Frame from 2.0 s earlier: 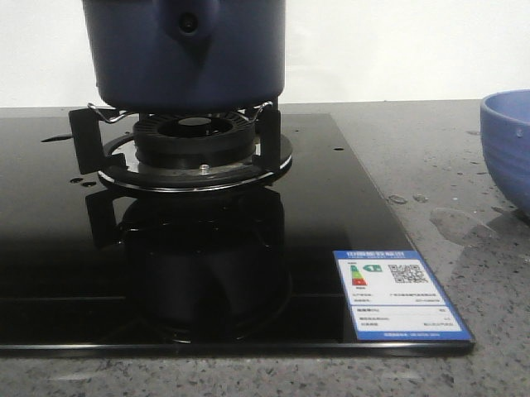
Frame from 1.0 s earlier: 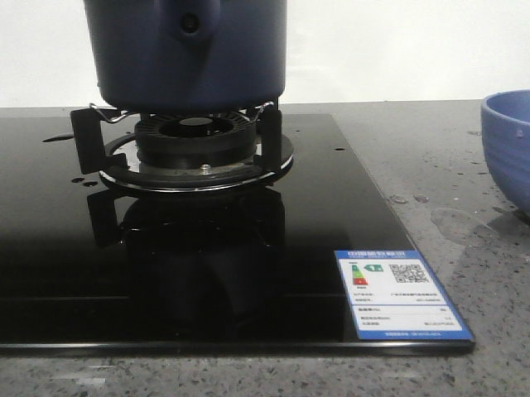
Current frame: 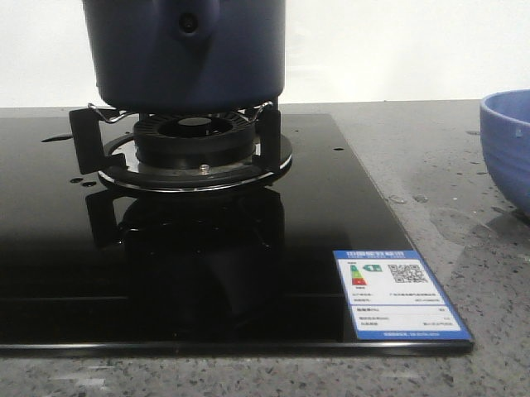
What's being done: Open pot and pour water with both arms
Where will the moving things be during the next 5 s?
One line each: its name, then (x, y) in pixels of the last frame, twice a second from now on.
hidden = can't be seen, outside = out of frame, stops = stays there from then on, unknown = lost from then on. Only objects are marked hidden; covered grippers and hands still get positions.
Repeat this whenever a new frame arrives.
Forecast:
light blue bowl: (508, 149) (503, 151) (487, 36) hidden hidden hidden hidden hidden hidden hidden hidden

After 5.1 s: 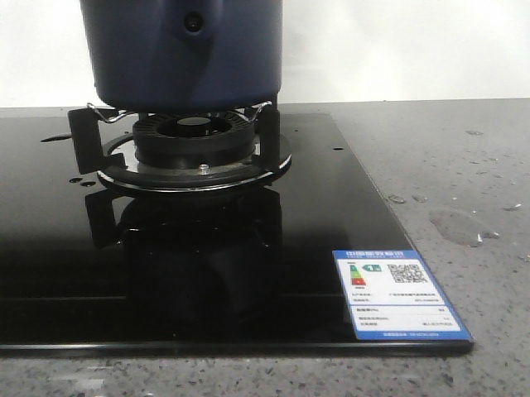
light blue bowl: hidden (518, 35) (498, 135) (499, 145) stops

